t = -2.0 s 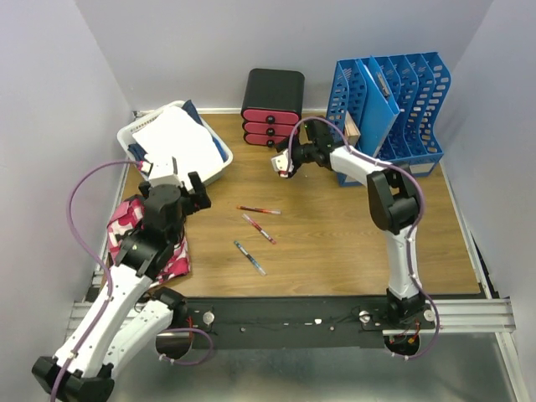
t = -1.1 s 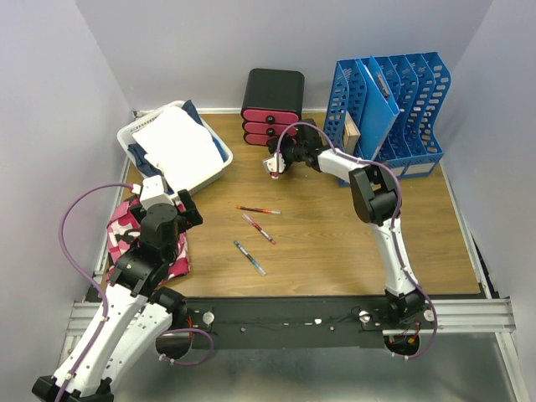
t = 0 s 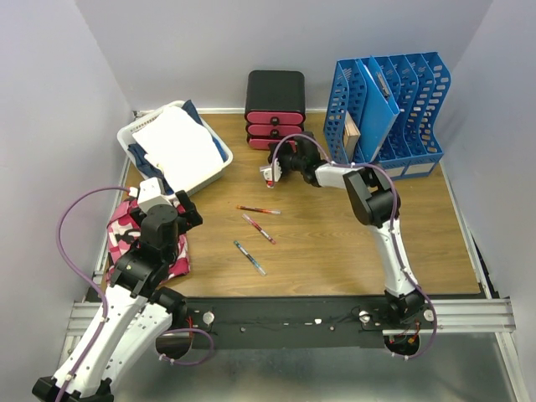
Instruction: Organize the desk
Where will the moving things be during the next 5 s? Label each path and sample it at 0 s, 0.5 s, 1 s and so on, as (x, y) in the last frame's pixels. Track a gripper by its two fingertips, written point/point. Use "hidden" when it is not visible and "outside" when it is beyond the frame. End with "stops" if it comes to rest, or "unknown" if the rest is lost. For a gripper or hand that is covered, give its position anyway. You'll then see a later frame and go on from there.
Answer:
orange pen: (259, 210) (259, 210) (259, 210) (259, 210) (259, 208) (269, 191) hidden hidden hidden (283, 153) (283, 153)
blue pen: (250, 258) (250, 258) (250, 258) (250, 258) (250, 258) (250, 258) (250, 258) (250, 258) (252, 257) (254, 255) (259, 234)
pink drawer with black knob: (275, 143) (281, 156) stops
robot's left gripper: (163, 214)/(192, 204) (170, 210)/(198, 200) (205, 222)/(227, 211) (212, 241)/(228, 225) (215, 249)/(226, 237) (218, 256)/(229, 243) (220, 257)/(232, 243) (229, 257)/(242, 244) (237, 261)/(244, 254) (245, 253)/(250, 249) (251, 246)/(251, 246)
robot's right gripper: (272, 153)/(269, 146) (284, 180)/(279, 165) (275, 189)/(272, 164) (262, 215)/(264, 202) (266, 211)/(267, 206) (274, 201)/(274, 201) (293, 149)/(293, 149) (288, 153)/(289, 145) (284, 162)/(292, 144) (288, 184)/(298, 166) (289, 186)/(299, 168)

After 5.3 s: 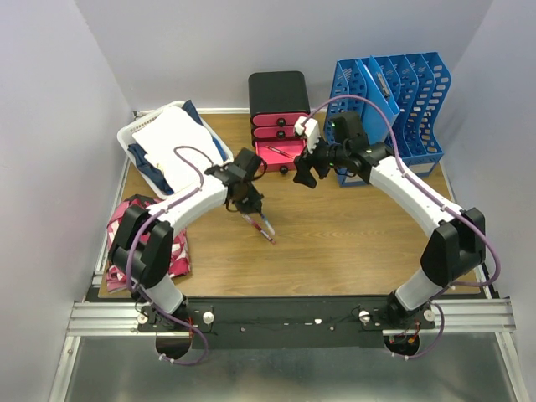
blue pen: (263, 218) (280, 161) (277, 154) (274, 153) (274, 153) (274, 153) (274, 153) hidden hidden hidden hidden
red and white pen: (259, 229) (259, 229) (259, 229) (259, 229) (259, 229) (258, 228) (263, 221) (275, 194) hidden hidden hidden
robot's left gripper: (258, 210)/(258, 210) (273, 155)/(273, 155) (271, 147)/(272, 144) (267, 149)/(271, 139) (260, 149)/(271, 129) (227, 152)/(248, 139) (189, 186)/(213, 173) (197, 225)/(220, 214) (203, 244)/(224, 236) (205, 244)/(228, 236) (207, 243)/(230, 235)
robot's right gripper: (295, 179)/(305, 161) (306, 170)/(319, 152) (307, 173)/(320, 155) (304, 180)/(315, 162) (288, 199)/(296, 184) (257, 225)/(269, 209) (259, 222)/(259, 222) (273, 192)/(273, 192) (275, 162)/(275, 162) (277, 146)/(278, 141) (274, 153)/(274, 151)

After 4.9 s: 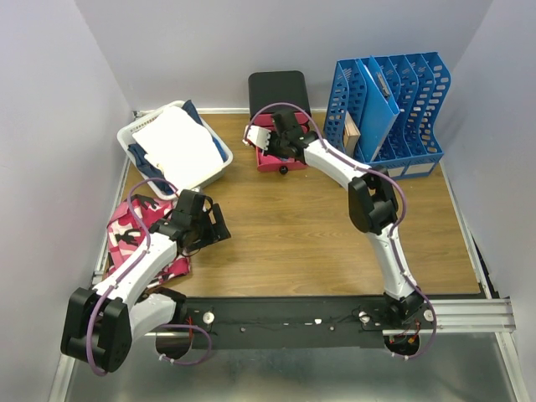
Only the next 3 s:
pink drawer with black knob: (281, 156) (281, 156) (281, 156) (280, 144) stops
robot's left gripper: (207, 243)/(229, 235) (207, 242)/(230, 234) (208, 242)/(230, 235) (207, 242)/(230, 234) (206, 228)/(230, 222) (193, 159)/(221, 155) (186, 141)/(216, 138)
robot's right gripper: (275, 152)/(276, 146) (270, 173)/(270, 173) (272, 169)/(272, 169) (269, 148)/(270, 142) (267, 158)/(273, 137) (346, 82)/(380, 69) (418, 77)/(460, 81)

